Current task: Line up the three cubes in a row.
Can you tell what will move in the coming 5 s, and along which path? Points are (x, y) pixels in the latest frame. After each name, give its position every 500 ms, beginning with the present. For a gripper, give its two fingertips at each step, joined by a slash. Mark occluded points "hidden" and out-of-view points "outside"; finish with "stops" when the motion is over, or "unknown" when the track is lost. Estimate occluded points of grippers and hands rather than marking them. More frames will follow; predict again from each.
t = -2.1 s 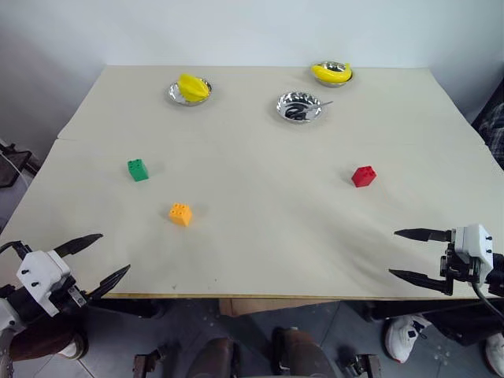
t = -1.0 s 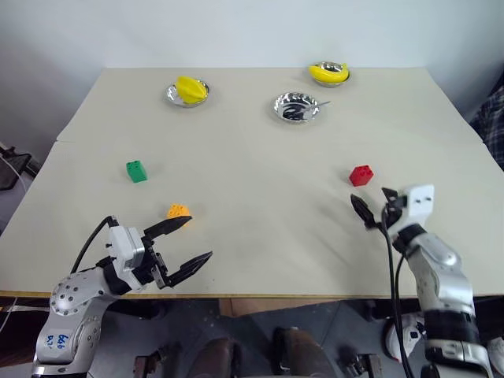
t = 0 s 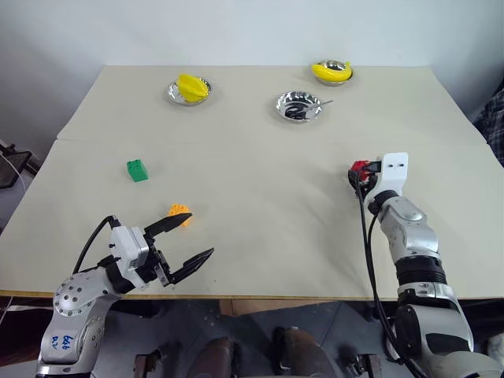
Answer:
red cube: (361, 172) (347, 185) (333, 213) stops
left gripper: (192, 213)/(214, 248) (195, 217)/(216, 252) (196, 221)/(216, 258) (194, 221)/(213, 257) (187, 218)/(208, 253) (182, 218)/(203, 251) (187, 218)/(207, 251) (191, 218)/(210, 252) (193, 216)/(212, 251) (193, 219)/(212, 254) (166, 231)/(189, 259)
right gripper: (367, 167)/(349, 171) (353, 180)/(340, 188) (333, 203)/(331, 221) (337, 203)/(335, 223) (345, 196)/(345, 227) (347, 195)/(346, 226) (339, 201)/(338, 230) (340, 199)/(338, 228) (341, 199)/(337, 228) (345, 195)/(341, 223) (362, 195)/(357, 226)

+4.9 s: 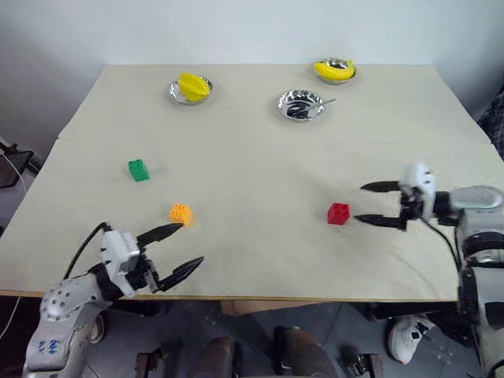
red cube: (338, 213) (335, 212) (342, 214) (340, 214) (343, 215) (343, 215) (343, 215) (346, 215) (349, 216) (346, 215) (334, 210)
green cube: (139, 170) (137, 171) (145, 167) (139, 167) (143, 165) (150, 146) (263, 200) (295, 208) (297, 209) (295, 208) (282, 206)
left gripper: (184, 224)/(204, 257) (94, 255)/(128, 270) (101, 198)/(135, 203) (120, 164)/(148, 159) (135, 162)/(154, 158) (139, 143)/(158, 146) (263, 190)/(265, 208) (294, 198)/(297, 214) (296, 198)/(299, 215) (302, 187)/(303, 215) (230, 140)/(234, 180)
right gripper: (360, 187)/(354, 217) (369, 225)/(370, 265) (357, 221)/(357, 261) (343, 220)/(344, 260) (333, 220)/(335, 262) (344, 214)/(343, 254) (415, 229)/(407, 267) (428, 238)/(413, 276) (416, 232)/(402, 271) (407, 232)/(394, 269) (384, 211)/(375, 248)

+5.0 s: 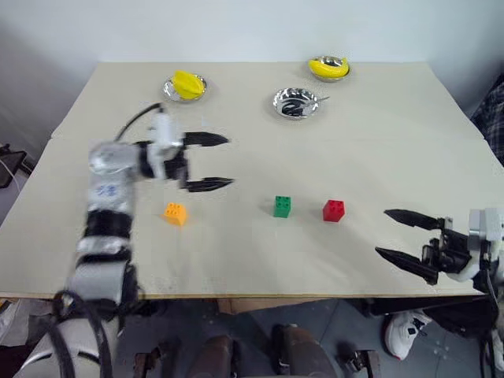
green cube: (282, 206) (292, 207) stops
orange cube: (176, 213) (187, 209) (185, 210) (183, 210) (186, 207) (228, 193) (247, 205) (247, 206) (244, 203) (245, 198) (245, 198)
left gripper: (230, 140)/(234, 180) (79, 221)/(114, 239) (116, 231)/(148, 243) (171, 208)/(198, 220) (179, 208)/(198, 210) (229, 188)/(235, 204) (247, 200)/(251, 215) (247, 201)/(250, 216) (241, 188)/(245, 214) (239, 183)/(245, 209) (243, 191)/(248, 217)
right gripper: (384, 211)/(375, 248) (348, 196)/(347, 235) (346, 201)/(346, 239) (350, 205)/(350, 243) (350, 215)/(349, 254) (376, 228)/(370, 266) (401, 243)/(390, 282) (411, 248)/(398, 287) (401, 239)/(387, 279) (392, 234)/(380, 273) (388, 233)/(376, 272)

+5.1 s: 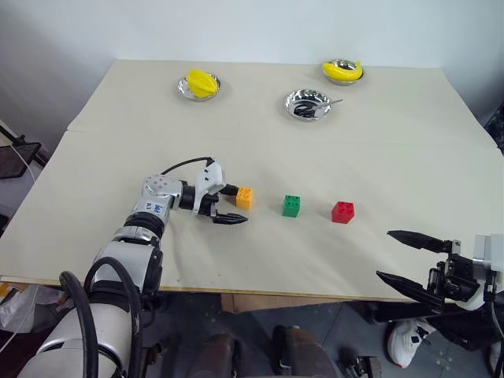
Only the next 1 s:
left gripper: (243, 192)/(248, 219) (180, 169)/(187, 202) (126, 230)/(145, 259)
right gripper: (387, 232)/(376, 272) (380, 229)/(373, 268) (391, 210)/(385, 246)

